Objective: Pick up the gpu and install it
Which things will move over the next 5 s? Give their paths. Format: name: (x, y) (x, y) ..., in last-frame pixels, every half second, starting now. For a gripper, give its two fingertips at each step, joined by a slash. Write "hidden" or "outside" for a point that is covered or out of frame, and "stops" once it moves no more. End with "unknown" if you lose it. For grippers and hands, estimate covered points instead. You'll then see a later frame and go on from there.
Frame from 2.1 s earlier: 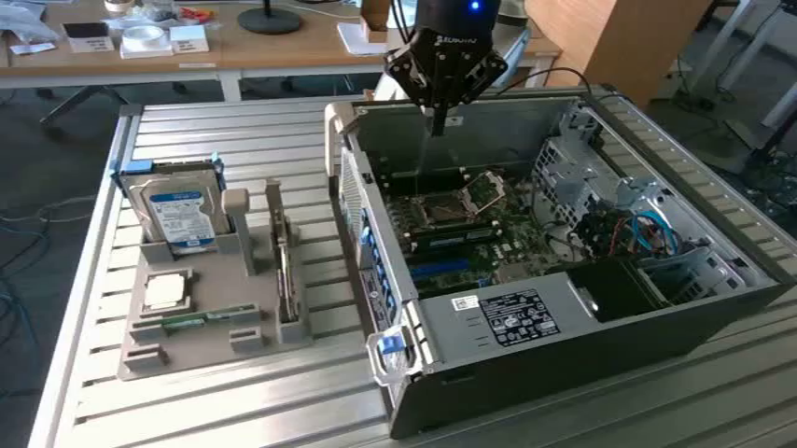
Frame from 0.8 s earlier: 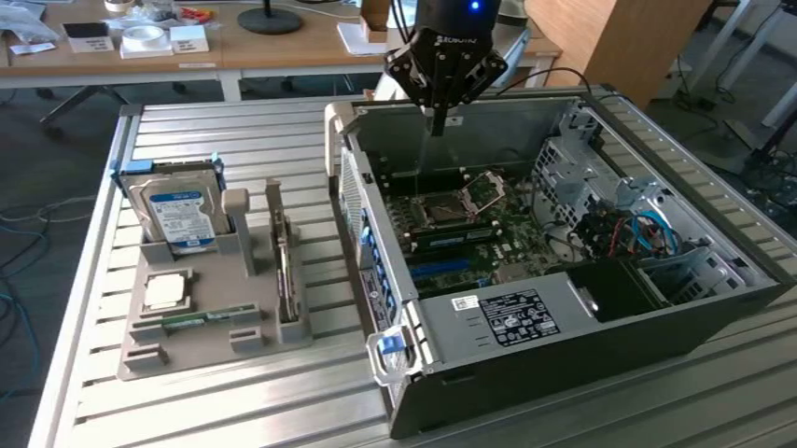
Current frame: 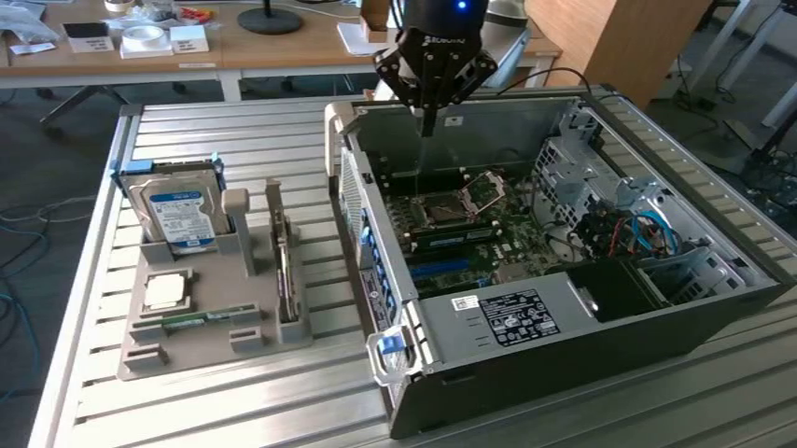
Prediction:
gripper: (423, 133)/(423, 133) (406, 135)/(406, 135) (401, 135)/(400, 135) (395, 136)/(395, 136) (388, 137)/(387, 137) (378, 138)/(377, 138) (367, 139)/(366, 139) (353, 140)/(353, 140) (342, 141)/(341, 141) (331, 142)/(330, 142) (321, 143)/(320, 143)

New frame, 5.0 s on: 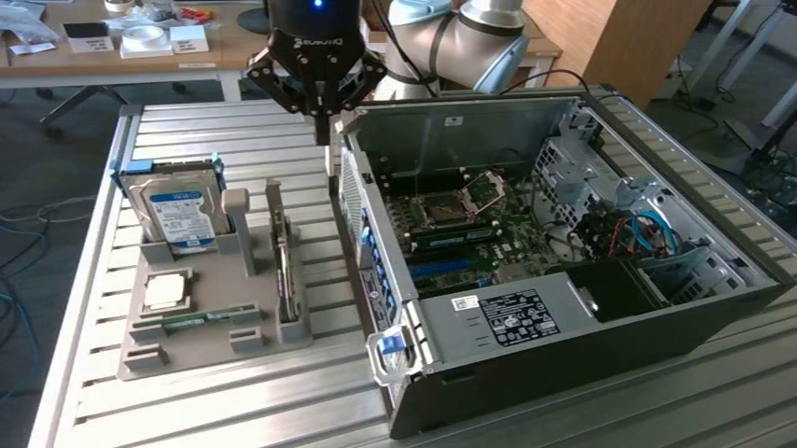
gripper: (321, 143)/(320, 143) (310, 144)/(309, 144) (299, 145)/(298, 145) (287, 147)/(286, 147) (275, 148)/(274, 148) (266, 149)/(265, 149) stops

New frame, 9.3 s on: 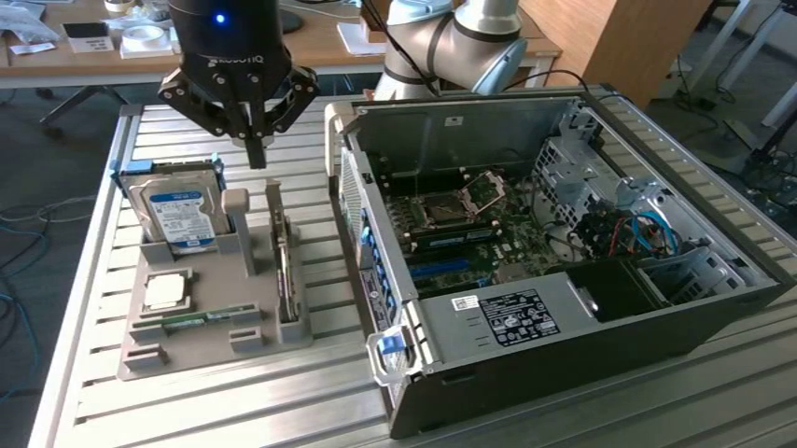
gripper: (260, 167)/(259, 167) (259, 168)/(259, 168) (259, 168)/(259, 168) (259, 168)/(259, 168) (259, 168)/(259, 168) (259, 168)/(259, 168) (268, 168)/(250, 169) (275, 167)/(242, 169) stops

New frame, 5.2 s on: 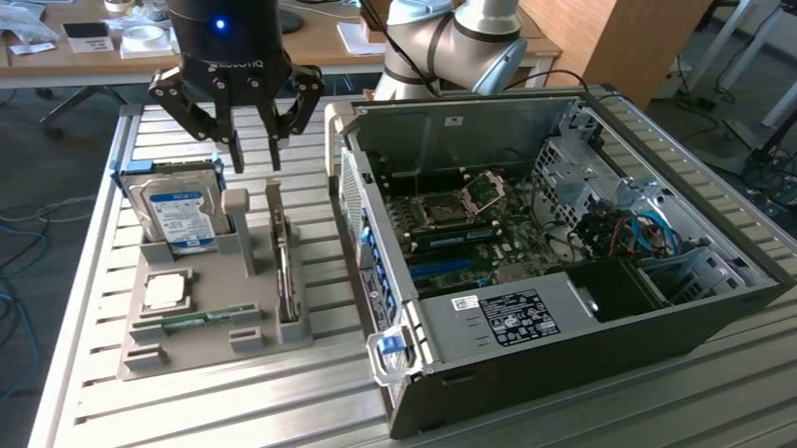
gripper: (276, 169)/(243, 171) (277, 175)/(244, 178) (278, 182)/(246, 184) (279, 188)/(247, 191) (279, 191)/(248, 194) stops

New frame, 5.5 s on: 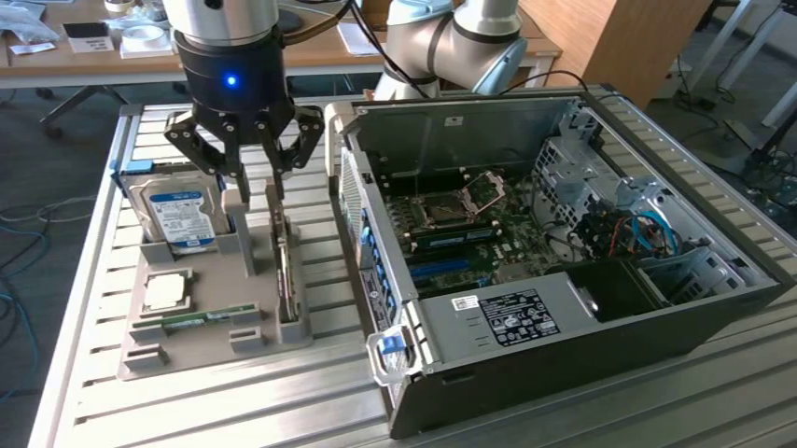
gripper: (280, 197)/(249, 199) (280, 197)/(249, 199) (280, 198)/(249, 201) (281, 203)/(250, 206) (282, 208)/(251, 211) (283, 216)/(252, 219) (285, 222)/(255, 225) stops

